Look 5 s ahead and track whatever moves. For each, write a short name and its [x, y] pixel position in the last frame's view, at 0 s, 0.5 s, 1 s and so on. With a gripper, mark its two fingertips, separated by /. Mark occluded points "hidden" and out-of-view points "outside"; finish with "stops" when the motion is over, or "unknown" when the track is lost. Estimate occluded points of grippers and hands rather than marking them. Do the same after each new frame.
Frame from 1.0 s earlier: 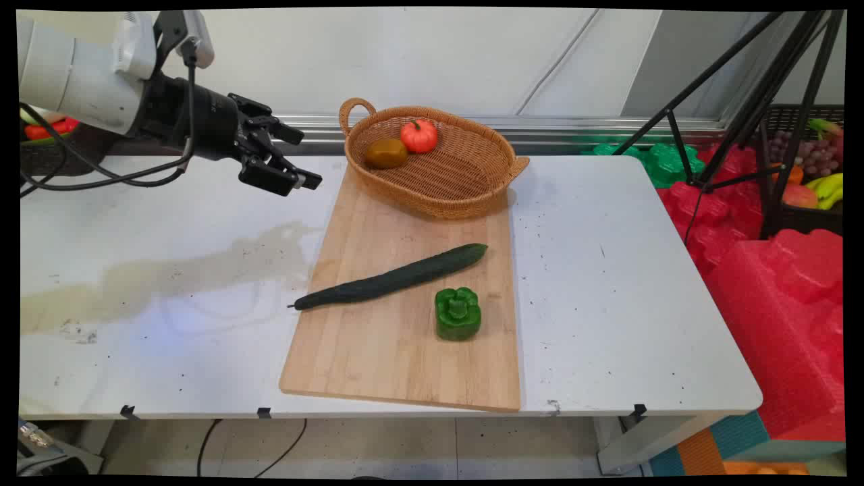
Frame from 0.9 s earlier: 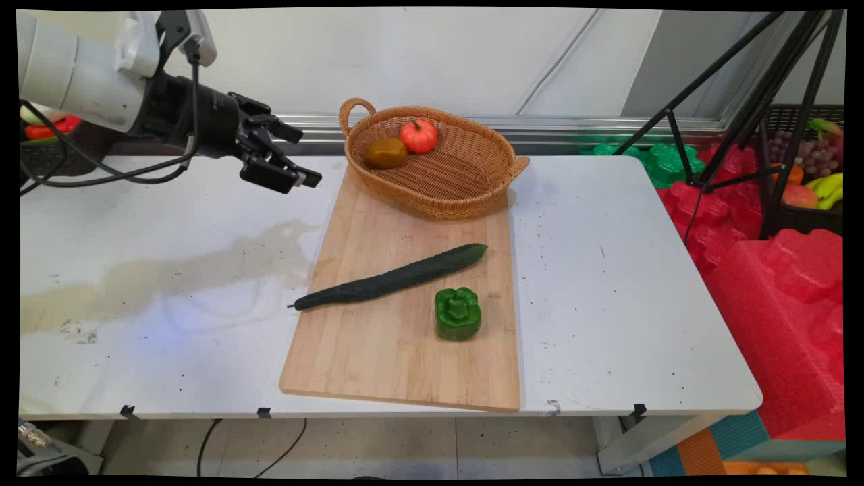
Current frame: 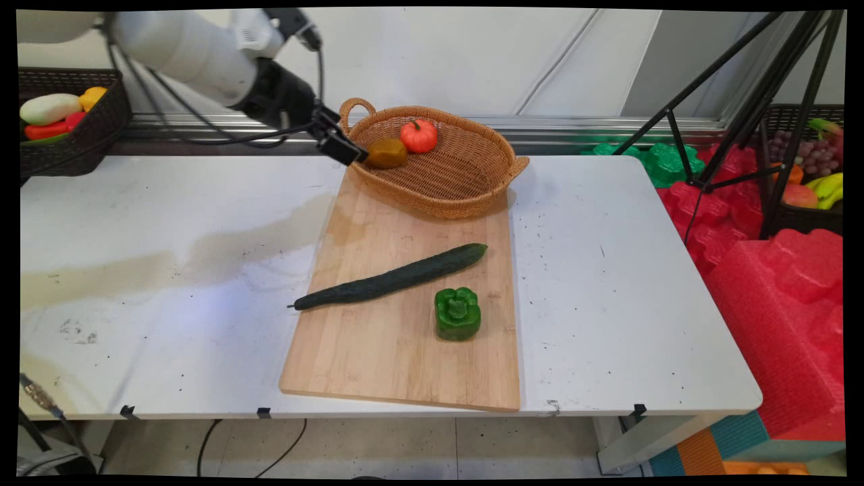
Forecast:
brown kiwi: [386, 153] [386, 153] [386, 153] [386, 153] [385, 153] [384, 155] [387, 134] [388, 107] [364, 141] [351, 184] [364, 207]
black robot gripper: [363, 158]/[343, 124] [387, 151]/[366, 123] [401, 151]/[379, 124] [404, 159]/[380, 133] [402, 162]/[381, 139] [396, 159]/[382, 143] [400, 141]/[385, 124] [401, 118]/[387, 101] [376, 153]/[364, 133] [364, 196]/[353, 176] [375, 220]/[365, 199]

